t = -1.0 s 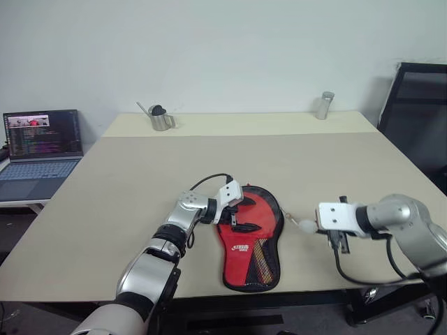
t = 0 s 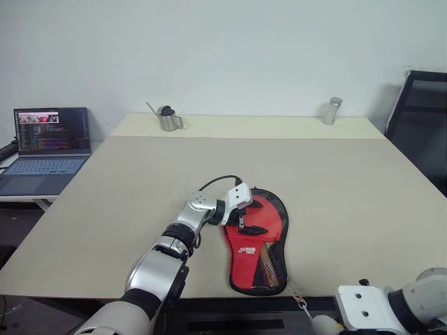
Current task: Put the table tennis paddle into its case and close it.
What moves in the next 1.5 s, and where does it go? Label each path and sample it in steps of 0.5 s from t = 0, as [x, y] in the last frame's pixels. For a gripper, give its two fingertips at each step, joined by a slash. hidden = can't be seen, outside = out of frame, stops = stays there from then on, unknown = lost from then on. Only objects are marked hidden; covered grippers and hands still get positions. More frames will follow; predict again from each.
zipper pull with white ball pendant: [321, 323] [308, 321] [293, 316] [277, 316]
left gripper: [263, 206]/[268, 231] [263, 198]/[268, 223] [262, 188]/[268, 214] [255, 167]/[261, 195]
right gripper: [327, 324]/[325, 333] [316, 285]/[312, 300] [304, 235]/[297, 257] [300, 198]/[290, 222]

